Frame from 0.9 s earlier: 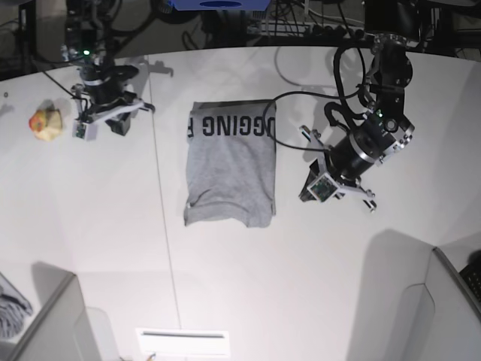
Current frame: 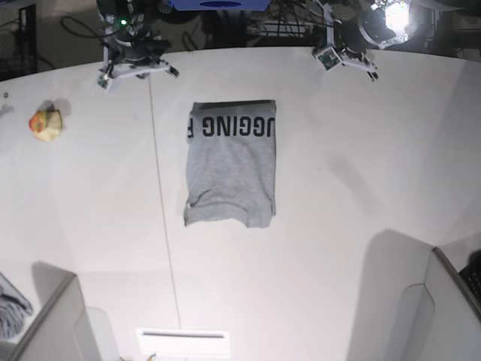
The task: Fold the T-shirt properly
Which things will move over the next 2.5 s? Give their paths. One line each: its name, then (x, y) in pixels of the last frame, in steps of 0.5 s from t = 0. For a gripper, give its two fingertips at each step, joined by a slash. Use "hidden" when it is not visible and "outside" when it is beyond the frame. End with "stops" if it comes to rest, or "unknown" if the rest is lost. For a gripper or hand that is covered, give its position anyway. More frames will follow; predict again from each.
robot's left gripper: (315, 54)/(315, 54) outside outside (311, 1)/(311, 1) (313, 1)/(313, 1) (310, 12)/(310, 12)
robot's right gripper: (141, 80)/(140, 79) (146, 30)/(146, 30) (158, 1)/(157, 1) (158, 1)/(157, 1) (175, 11)/(175, 12) (172, 19)/(171, 19)

